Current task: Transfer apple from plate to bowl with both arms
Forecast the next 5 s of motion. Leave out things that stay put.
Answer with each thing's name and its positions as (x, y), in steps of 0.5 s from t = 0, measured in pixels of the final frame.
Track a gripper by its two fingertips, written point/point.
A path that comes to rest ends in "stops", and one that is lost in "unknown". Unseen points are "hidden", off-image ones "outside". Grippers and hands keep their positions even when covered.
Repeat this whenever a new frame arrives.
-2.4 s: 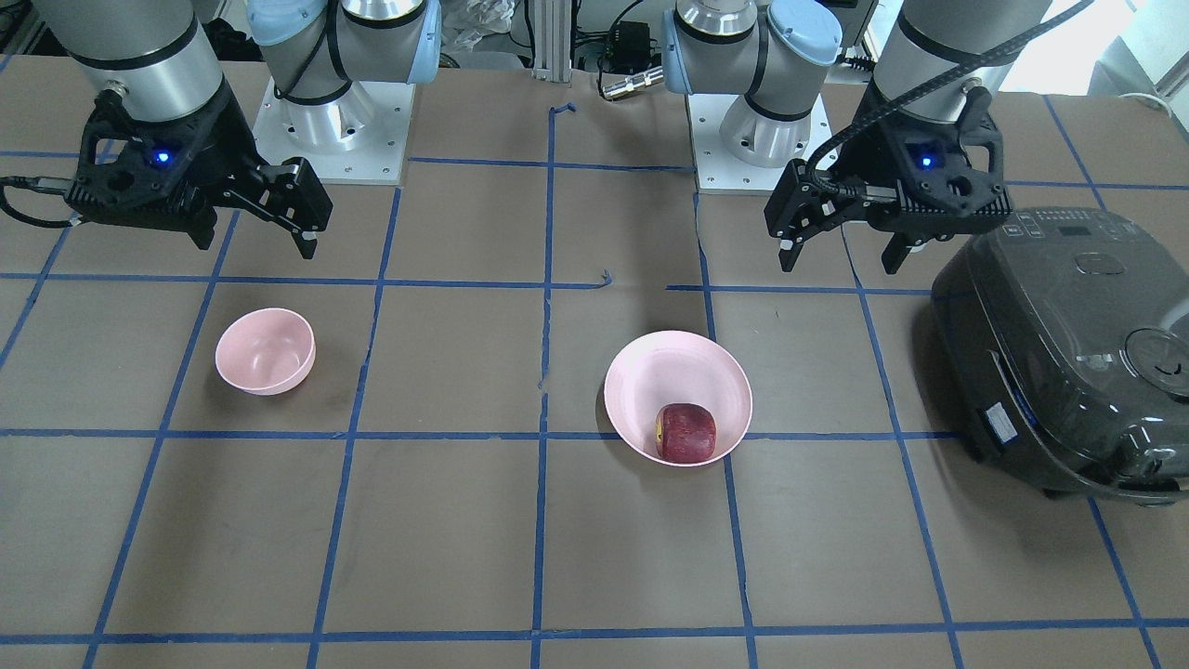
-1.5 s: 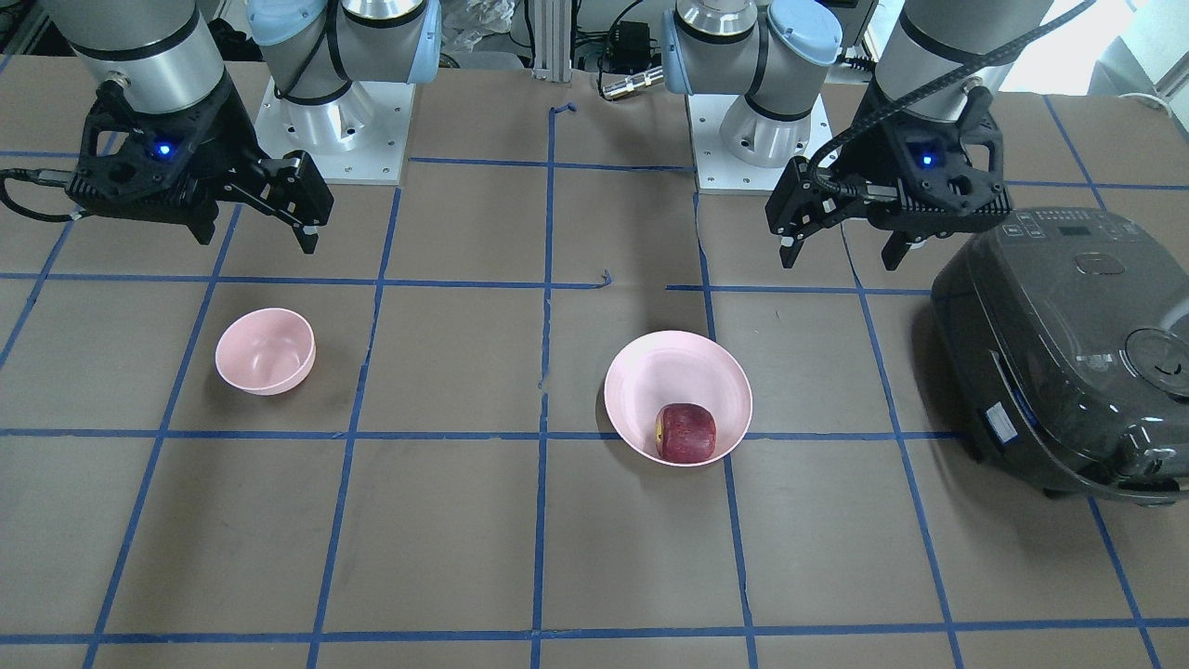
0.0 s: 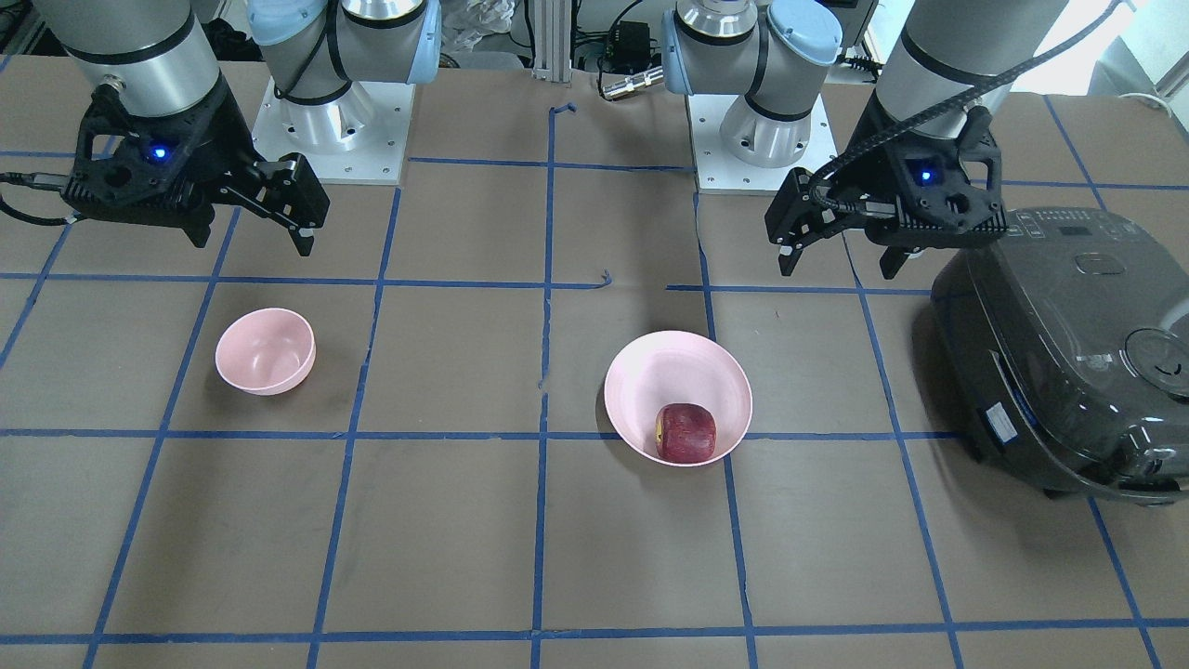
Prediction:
small pink bowl: (266, 351) (266, 351) (266, 351) (266, 351) (266, 351) (266, 351) (266, 351) (267, 350) (307, 349) (363, 347) (419, 346)
robot's left gripper: (879, 276)/(788, 273) (879, 279)/(788, 276) (880, 280)/(788, 278) (870, 343)/(780, 341) (779, 434)/(698, 434) (733, 464)/(661, 462) (719, 456)/(653, 453) (710, 452)/(654, 451) (715, 447)/(661, 446) (726, 438)/(669, 437) (737, 433)/(679, 433)
robot's right gripper: (305, 250)/(210, 241) (301, 253)/(206, 243) (294, 266)/(200, 258) (197, 317)/(109, 312) (209, 349)/(134, 350) (247, 342)/(182, 350) (260, 348)/(200, 355) (249, 352)/(224, 355) (250, 356)/(247, 356) (341, 346)/(338, 346) (407, 340)/(404, 339)

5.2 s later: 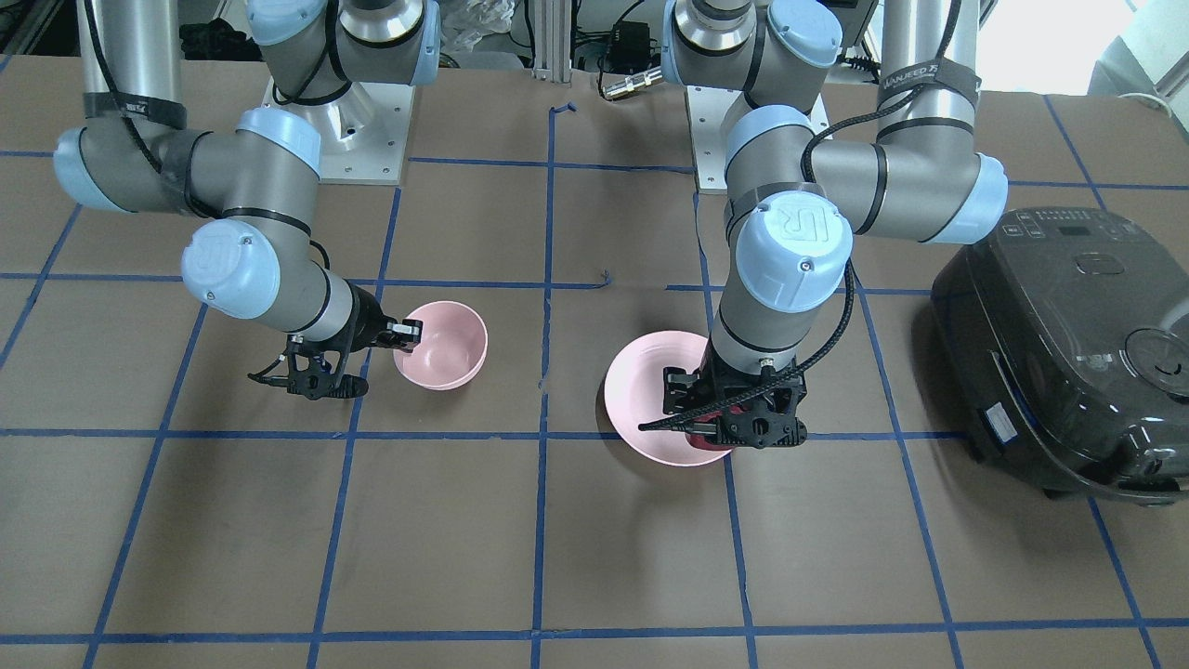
red apple: (708, 424) (701, 420) (634, 394) (558, 367) (488, 350) (448, 345) stops
robot's left gripper: (743, 434)/(685, 433) (737, 433)/(680, 434) (676, 410)/(619, 413) (575, 370)/(519, 376) (496, 346)/(441, 355) (469, 353)/(415, 361) (466, 361)/(413, 369) (470, 365)/(418, 373) (473, 359)/(403, 368) (506, 353)/(429, 354) (669, 332)/(581, 327)
robot's right gripper: (409, 344)/(406, 344) (415, 346)/(399, 345) (395, 352)/(333, 347) (287, 367)/(212, 359) (215, 369)/(142, 357) (202, 363)/(126, 350) (199, 362)/(124, 348) (201, 362)/(126, 347) (197, 362)/(121, 346) (194, 361)/(118, 346) (212, 329)/(128, 317)

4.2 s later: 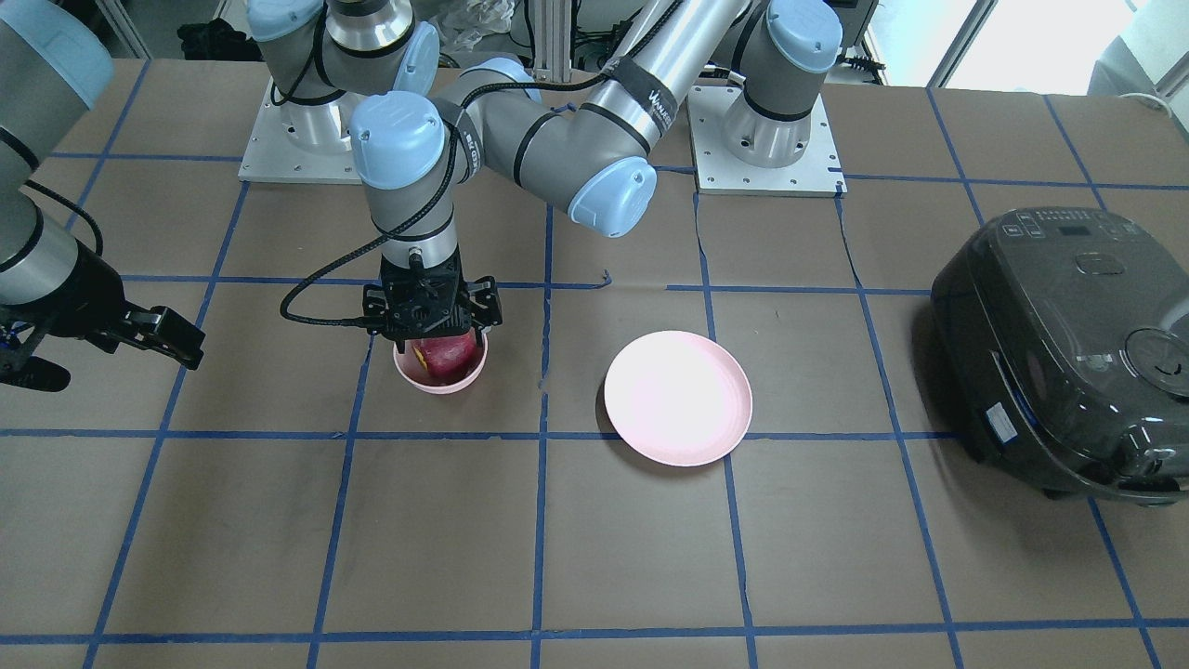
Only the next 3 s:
robot's left gripper: (472, 355)/(400, 361) (563, 348)/(481, 348) (742, 305)/(652, 297) (869, 263)/(775, 255) (886, 267)/(793, 262) stops
robot's right gripper: (196, 361)/(120, 346) (193, 357)/(115, 343) (242, 302)/(152, 291) (285, 267)/(191, 261) (300, 252)/(206, 247) stops

